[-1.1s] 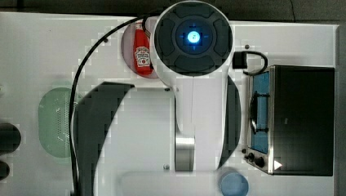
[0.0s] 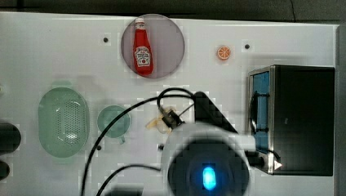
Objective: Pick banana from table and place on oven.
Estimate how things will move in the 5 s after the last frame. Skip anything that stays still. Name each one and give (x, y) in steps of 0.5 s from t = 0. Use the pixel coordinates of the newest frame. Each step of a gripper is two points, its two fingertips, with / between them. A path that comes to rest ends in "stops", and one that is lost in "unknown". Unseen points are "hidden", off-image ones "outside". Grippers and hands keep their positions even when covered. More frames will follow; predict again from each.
peeled yellow banana: (162, 121) (162, 121) (162, 121) (162, 121) hidden hidden hidden (225, 95) (261, 107) (302, 122) hidden
gripper: (201, 152)/(178, 122) (193, 134)/(177, 112) (184, 124)/(169, 106) (175, 131)/(160, 115) (169, 129)/(161, 121) (170, 123)/(164, 117) (173, 111)/(165, 102) (207, 111)/(198, 98) (271, 122)/(263, 109) (323, 136)/(314, 127) (327, 137)/(315, 129)

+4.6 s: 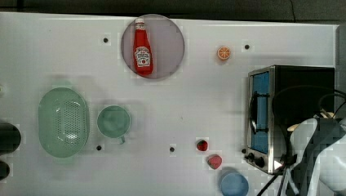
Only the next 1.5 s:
gripper: (325, 136)/(316, 128) (328, 138)/(311, 127) (331, 135)/(304, 119) (332, 124)/(299, 108)

